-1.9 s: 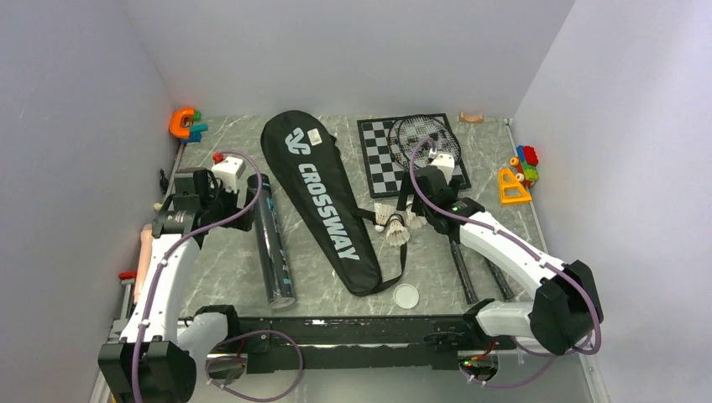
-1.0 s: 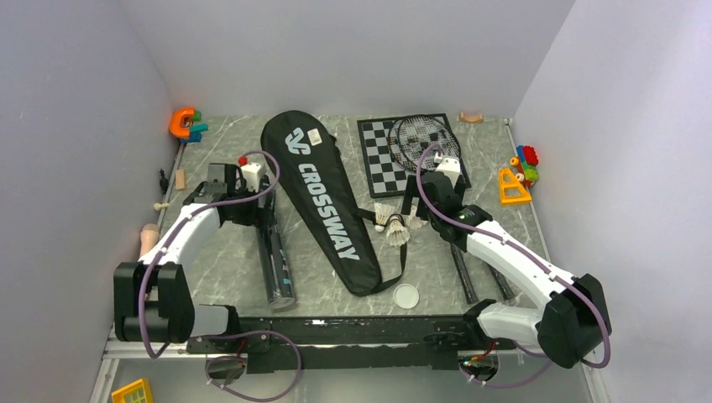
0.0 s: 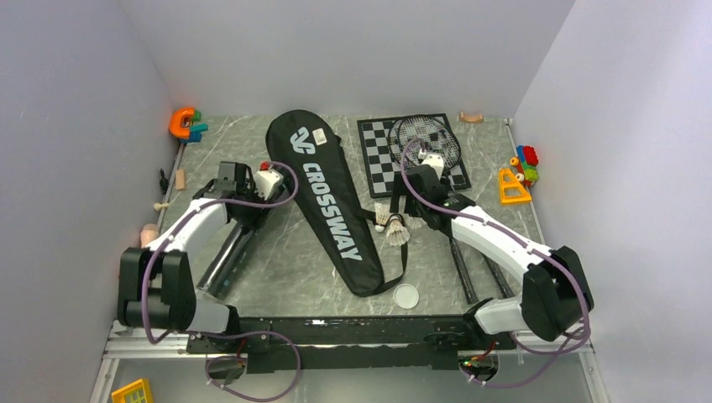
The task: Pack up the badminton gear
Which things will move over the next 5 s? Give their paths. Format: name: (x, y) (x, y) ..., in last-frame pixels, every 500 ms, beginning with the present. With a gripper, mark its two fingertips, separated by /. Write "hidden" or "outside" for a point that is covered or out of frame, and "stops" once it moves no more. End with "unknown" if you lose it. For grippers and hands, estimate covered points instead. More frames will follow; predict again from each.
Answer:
black shuttlecock tube: (238, 239) (242, 243) (254, 237) (262, 233) (266, 232) (276, 232) stops
white shuttlecock: (383, 216) (383, 216) (383, 216) (381, 216) (375, 211) (364, 199) (356, 188) (341, 191) (332, 197) (326, 204) (327, 207)
robot's left gripper: (247, 212)/(263, 224) (247, 224)/(258, 243) (256, 223)/(262, 245) (263, 224)/(267, 246) (268, 221)/(272, 244) (273, 228)/(280, 250) (274, 224)/(282, 246) (277, 218)/(285, 240) stops
robot's right gripper: (396, 202)/(427, 205) (389, 188)/(418, 195) (383, 198)/(403, 204) (386, 204)/(393, 207) (385, 198)/(385, 198) (378, 178)/(378, 178) (366, 180)/(366, 180) (352, 179)/(352, 179) (336, 192)/(352, 193) (337, 186)/(355, 185) (340, 197)/(363, 195)

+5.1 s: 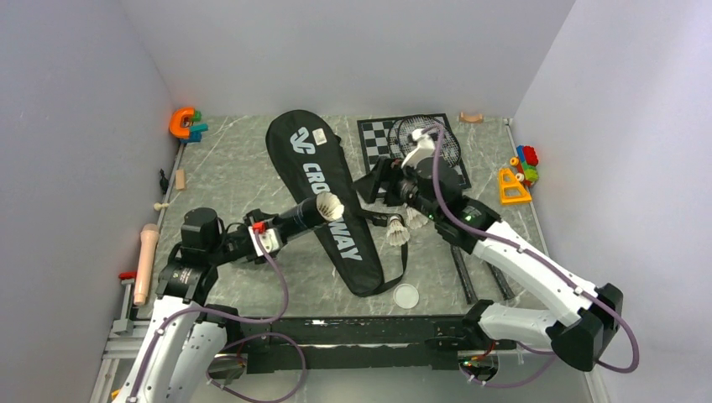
black shuttlecock tube: (279, 228) (281, 232) (282, 237) (283, 241) (284, 244) stops
white shuttlecock: (328, 207) (332, 213) (336, 220) (338, 224) hidden hidden hidden hidden hidden hidden hidden
white shuttlecock: (397, 230) (397, 229) (397, 228) (391, 228) (376, 230) (360, 233) hidden hidden (349, 240) (349, 235) hidden
robot's left gripper: (279, 218)/(287, 241) (280, 229)/(287, 251) (280, 230)/(286, 251) (279, 233)/(284, 255) (280, 236)/(285, 258) stops
robot's right gripper: (355, 183)/(379, 183) (382, 221)/(404, 230) (386, 228)/(403, 237) (396, 225)/(399, 227) (381, 217)/(381, 217) (366, 238)/(366, 238) (351, 247)/(351, 247) (337, 247)/(352, 239) (354, 226)/(369, 218) (366, 235)/(381, 230) (356, 232)/(370, 229)

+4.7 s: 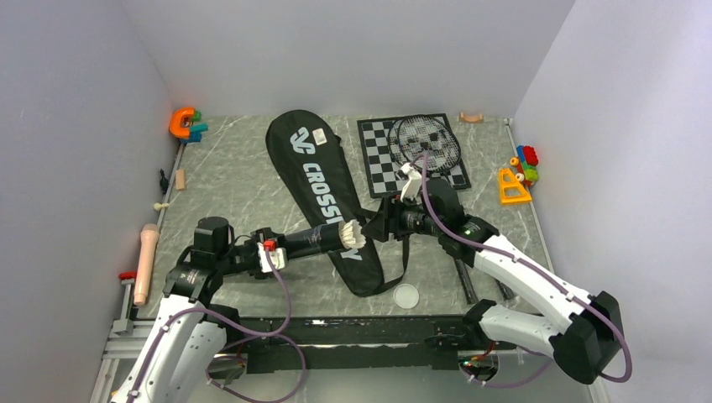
white shuttlecock: hidden hidden hidden hidden hidden (411, 218) (389, 233) (367, 249) (356, 255) stops
robot's right gripper: (362, 230)/(376, 226) (345, 240)/(359, 237) (331, 237)/(351, 232) (384, 194)/(406, 198) (413, 209)/(434, 222) (417, 208)/(428, 217) (420, 208)/(420, 208) (377, 225)/(380, 225) (362, 244)/(375, 238) (357, 225)/(377, 224) (354, 232)/(369, 231)

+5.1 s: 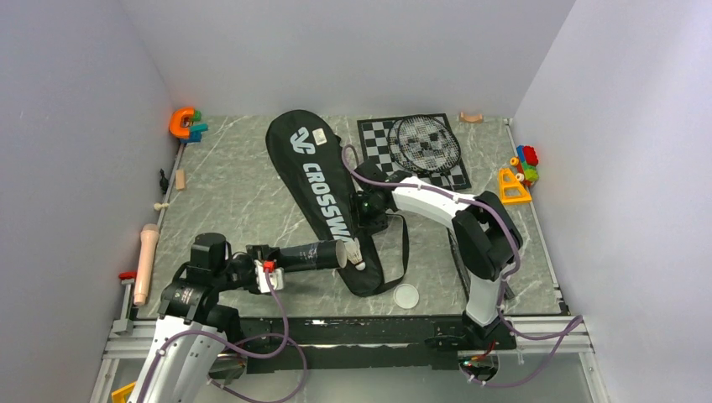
white shuttlecock: (355, 254) (356, 256) (373, 221) (382, 220) (380, 220) (380, 218) (385, 207) (372, 225) (361, 237) (351, 240) (349, 240)
robot's right gripper: (352, 235)/(367, 234) (356, 240)/(358, 240) (380, 206)/(380, 206) (375, 206)/(390, 210) (376, 213)/(390, 221) (383, 214)/(386, 217) (385, 204)/(385, 204) (373, 221)/(373, 221) (363, 240)/(363, 240) (344, 243)/(344, 243) (346, 234)/(357, 230)

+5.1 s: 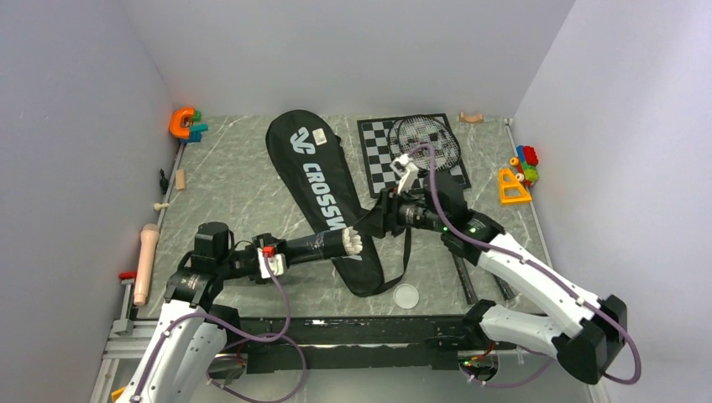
round translucent tube lid: (406, 296) (406, 296) (406, 296) (406, 296) (406, 296) (406, 296) (406, 296) hidden hidden (380, 243) (367, 241)
robot's right gripper: (354, 225)/(364, 221) (365, 235)/(376, 233) (356, 239)/(367, 237) (343, 238)/(354, 236) (331, 238)/(349, 235) (376, 211)/(397, 211) (386, 275)/(407, 274) (385, 297)/(402, 294) (392, 293)/(392, 293) (381, 256)/(381, 256) (362, 240)/(362, 240)

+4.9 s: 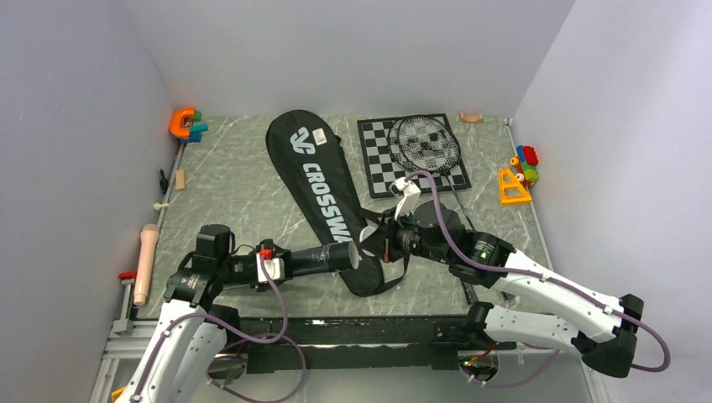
round translucent tube lid: (368, 240) (362, 243) (357, 247) stops
robot's right gripper: (362, 242)/(362, 242) (362, 245)/(362, 245) (355, 249)/(355, 249) (352, 251)/(352, 251) (349, 250)/(349, 250) (350, 254)/(350, 254) (346, 258)/(346, 258) (349, 258)/(351, 250) (364, 247)/(365, 244) stops

